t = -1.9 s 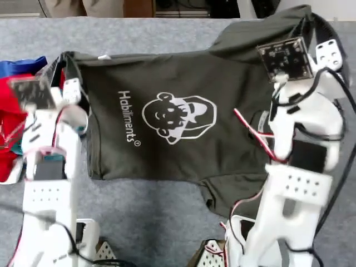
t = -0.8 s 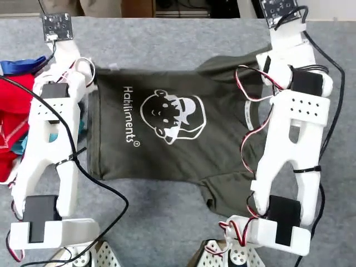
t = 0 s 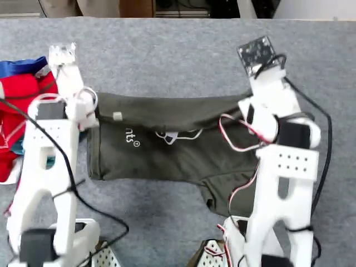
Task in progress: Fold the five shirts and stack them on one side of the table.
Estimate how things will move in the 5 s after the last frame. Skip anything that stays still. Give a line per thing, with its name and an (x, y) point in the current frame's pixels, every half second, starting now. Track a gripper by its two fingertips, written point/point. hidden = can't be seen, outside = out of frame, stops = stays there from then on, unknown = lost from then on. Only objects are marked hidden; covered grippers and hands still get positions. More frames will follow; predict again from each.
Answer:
olive green T-shirt: (187, 146) (186, 147) (184, 149) (181, 151) stops
left gripper: (78, 114)/(83, 113) (80, 142)/(85, 141) (83, 166)/(88, 166) (83, 175)/(88, 175) (78, 175)/(87, 175) (59, 166)/(81, 166) (46, 143)/(76, 142) (56, 119)/(85, 118) (62, 122)/(90, 117) (62, 121)/(89, 116) (61, 120)/(87, 115)
right gripper: (279, 119)/(284, 117) (272, 149)/(277, 146) (268, 174)/(273, 171) (261, 187)/(266, 184) (255, 190)/(266, 177) (252, 189)/(269, 165) (256, 166)/(274, 144) (256, 128)/(276, 112) (250, 120)/(271, 111) (255, 117)/(277, 107) (261, 114)/(283, 104)

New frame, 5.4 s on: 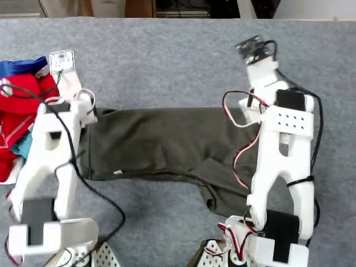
left gripper: (60, 119)/(86, 115) (63, 144)/(88, 138) (62, 149)/(87, 141) stops
right gripper: (265, 112)/(287, 101) (237, 134)/(258, 117) (220, 148)/(239, 130) (219, 159)/(238, 141) (222, 171)/(239, 154) (224, 172)/(241, 155) (222, 168)/(239, 150) (220, 176)/(233, 161) (222, 180)/(230, 171) (225, 186)/(235, 174) (231, 169)/(246, 149)

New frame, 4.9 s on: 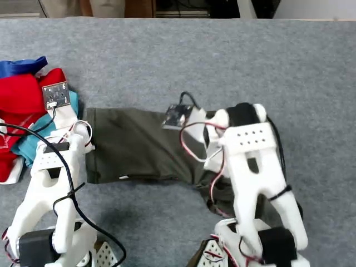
left gripper: (62, 148)/(87, 140) (62, 148)/(87, 140) (62, 148)/(87, 140) (65, 136)/(90, 128) (68, 121)/(93, 112) (77, 120)/(95, 115) (66, 106)/(92, 98) (54, 133)/(80, 126) (41, 161)/(67, 154) (32, 185)/(58, 177) (32, 185)/(57, 177)
right gripper: (232, 167)/(247, 146) (229, 177)/(242, 159) (231, 184)/(240, 171) (240, 156)/(249, 146) (251, 120)/(261, 111) (254, 115)/(261, 108) (264, 99)/(280, 84) (262, 121)/(279, 104) (260, 144)/(277, 123) (253, 169)/(270, 147) (235, 181)/(249, 159)

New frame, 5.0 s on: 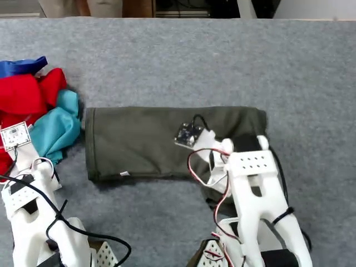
left gripper: (32, 185)/(57, 177) (32, 185)/(57, 177) (32, 185)/(57, 177) (32, 185)/(57, 177) (34, 184)/(60, 176) (40, 164)/(67, 157) (58, 141)/(86, 133) (66, 139)/(92, 129) (69, 137)/(94, 127) (68, 133)/(93, 123) (67, 129)/(92, 118)
right gripper: (235, 181)/(249, 159) (234, 194)/(243, 180) (243, 184)/(254, 157) (257, 193)/(271, 169) (261, 197)/(275, 174) (273, 171)/(290, 147) (270, 133)/(288, 114) (263, 116)/(276, 104) (260, 115)/(268, 108) (263, 109)/(268, 104) (265, 105)/(271, 98)

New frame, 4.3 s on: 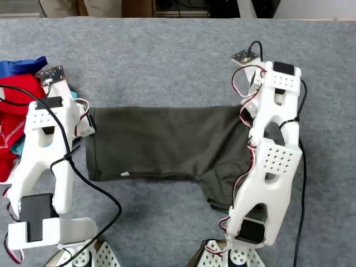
left gripper: (68, 135)/(93, 125) (67, 131)/(92, 120) (66, 127)/(91, 115) (64, 133)/(89, 124) (61, 147)/(86, 141) (59, 149)/(85, 143) (58, 150)/(85, 145) (58, 151)/(85, 146) stops
right gripper: (262, 111)/(266, 107) (264, 106)/(270, 101) (266, 102)/(273, 95) (265, 128)/(275, 115) (264, 176)/(276, 154) (261, 181)/(271, 161) (258, 187)/(268, 167) (258, 195)/(269, 170) (251, 206)/(260, 184) (250, 206)/(258, 188) (251, 205)/(258, 189)

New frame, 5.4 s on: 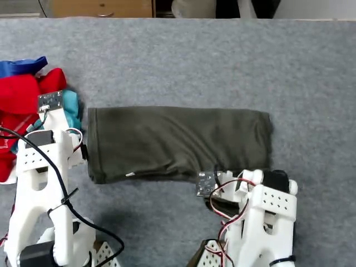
olive green T-shirt: (186, 150) (186, 150) (186, 150) (186, 147) (183, 142) stops
right gripper: (252, 205)/(259, 190) (253, 202)/(258, 192) (258, 192)/(260, 186) (264, 164)/(266, 159) (260, 132)/(263, 125) (255, 121)/(261, 109) (257, 136)/(266, 117) (258, 149)/(268, 130) (260, 139)/(271, 121) (263, 123)/(278, 103) (261, 141)/(274, 118)

